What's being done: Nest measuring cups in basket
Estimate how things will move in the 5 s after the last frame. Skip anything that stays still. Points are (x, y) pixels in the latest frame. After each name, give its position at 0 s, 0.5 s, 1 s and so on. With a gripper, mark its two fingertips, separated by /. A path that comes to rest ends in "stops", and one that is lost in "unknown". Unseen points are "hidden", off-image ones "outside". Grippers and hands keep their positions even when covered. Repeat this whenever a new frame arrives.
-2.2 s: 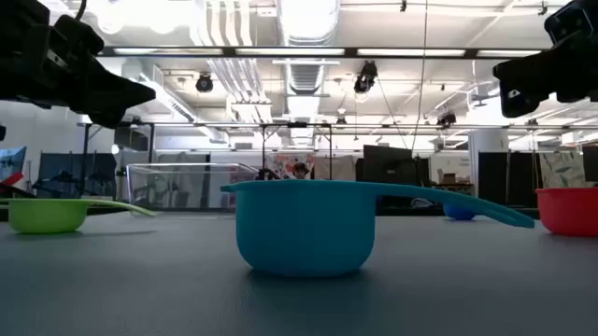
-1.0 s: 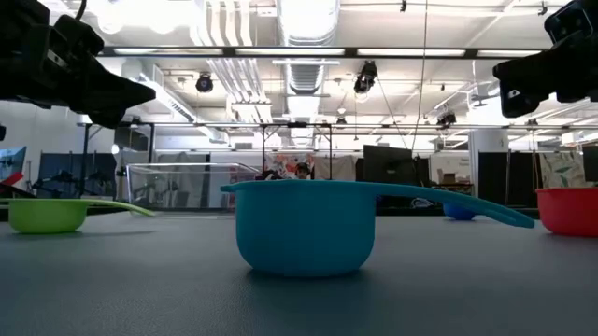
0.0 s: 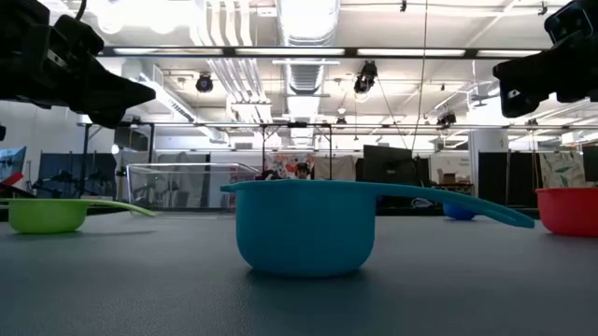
robot's left gripper: (155, 97)/(155, 97) (155, 97)/(155, 97) (155, 98)/(155, 98) (161, 101)/(161, 101) (162, 86)/(162, 86) (201, 66)/(202, 63) (297, 104)/(301, 103) (329, 160)/(333, 160) (321, 187)/(329, 192) (312, 192)/(320, 197) (305, 203)/(306, 204)

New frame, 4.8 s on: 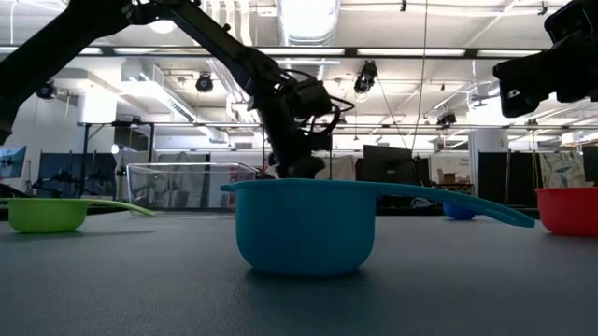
orange measuring cup: hidden (298, 183) (315, 122) (309, 140) (305, 160) (302, 183) (301, 197) stops
robot's left gripper: (305, 201)/(310, 204) (302, 179)/(302, 179) (320, 117)/(320, 117) (307, 138)/(307, 138) (307, 155)/(307, 155) (314, 140)/(327, 137) (333, 61)/(349, 58) outside outside outside outside
robot's right gripper: (499, 93)/(499, 93) (499, 93)/(499, 93) (499, 93)/(499, 93) (499, 93)/(499, 93) (499, 93)/(499, 93) (499, 93)/(499, 93) (499, 93)/(499, 93) (499, 93)/(499, 93) (498, 92)/(498, 92) (486, 87)/(486, 87) (500, 46)/(500, 46)

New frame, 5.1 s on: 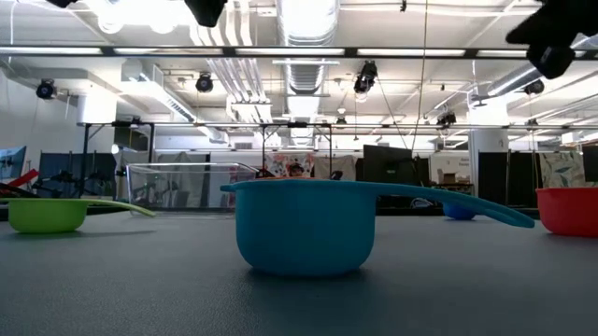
red measuring cup: (581, 210) (581, 210) (581, 210) (581, 210) (565, 192) (480, 113) (364, 103) (312, 139) (300, 166) (302, 189) (302, 190)
robot's left gripper: outside outside outside outside outside (249, 4)/outside (224, 14)/(223, 6) outside outside outside (181, 10)/(179, 1)
robot's right gripper: (503, 59)/(503, 59) (542, 131)/(542, 133) (562, 164)/(573, 172) outside outside (467, 100)/(467, 100) (343, 94)/(343, 94) (304, 136)/(304, 136) (293, 134)/(292, 136) (336, 111)/(331, 121) (414, 88)/(398, 113)

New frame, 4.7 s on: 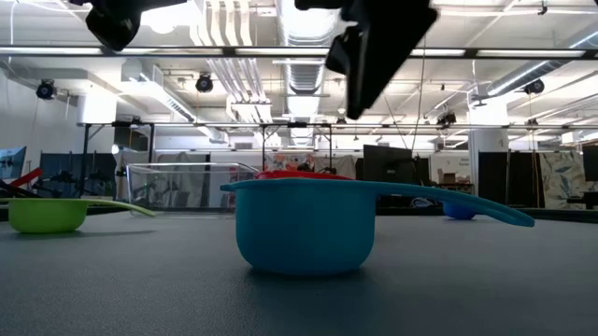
teal measuring cup: (326, 222) (326, 222) (326, 222) (325, 222) (324, 222) (324, 222) (323, 222) (322, 222) (317, 199) (311, 175) (299, 149)
robot's left gripper: outside (176, 24)/(174, 15) (178, 22)/(175, 13) outside outside outside outside stops
robot's right gripper: (370, 106)/(360, 118) (423, 62)/(404, 99) (425, 98)/(406, 150) (439, 172)/(411, 191) (436, 166)/(405, 188) (444, 192)/(411, 206) (449, 207)/(415, 214) (450, 209)/(422, 214) (444, 210)/(430, 213) (446, 202)/(430, 207) (411, 121)/(398, 132)

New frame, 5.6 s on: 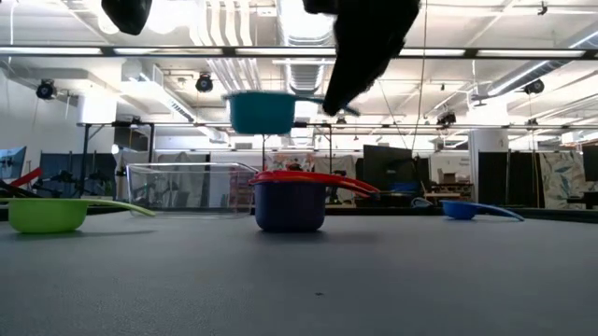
teal measuring cup: (272, 112) (289, 151) (301, 180) stops
green measuring cup: (58, 214) (58, 214) (58, 214) (58, 214) (58, 214) (58, 214) (58, 214) (58, 214) (56, 214) (71, 194) (157, 120)
robot's left gripper: outside outside outside (221, 14)/(221, 9) (212, 74)/(214, 71) (138, 101)/(139, 96) (118, 162)/(113, 165) (123, 193)/(115, 201) (116, 219)/(109, 226) (126, 210)/(123, 211) (212, 122)/(211, 116)
robot's right gripper: (328, 116)/(330, 119) (351, 164)/(352, 164) (352, 150)/(353, 153) (403, 40)/(398, 59) (441, 74)/(436, 86) stops

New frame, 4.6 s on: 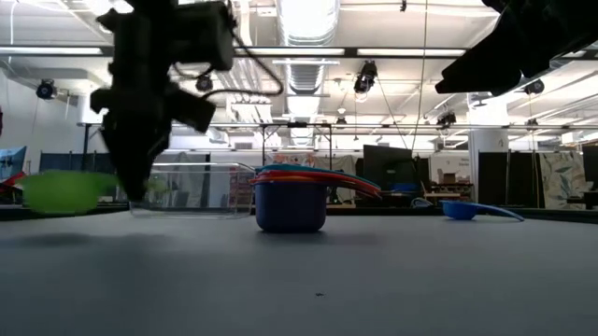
green measuring cup: (74, 190) (178, 115) (265, 101) (283, 138) (301, 175) stops
robot's left gripper: (138, 198)/(134, 198) (227, 111)/(225, 104) (316, 94)/(315, 87) (344, 129)/(343, 126) (340, 140)/(338, 136) (318, 50)/(318, 29) outside (259, 19)/outside outside (257, 0)/outside (257, 4)/outside
robot's right gripper: (445, 74)/(439, 87) (445, 74)/(439, 87) (446, 76)/(439, 88) (448, 81)/(441, 92) (449, 84)/(442, 94) (450, 86)/(443, 96) (449, 85)/(443, 96) (429, 100)/(435, 107) (463, 145)/(474, 144) (480, 186)/(489, 182) (484, 221)/(490, 214)

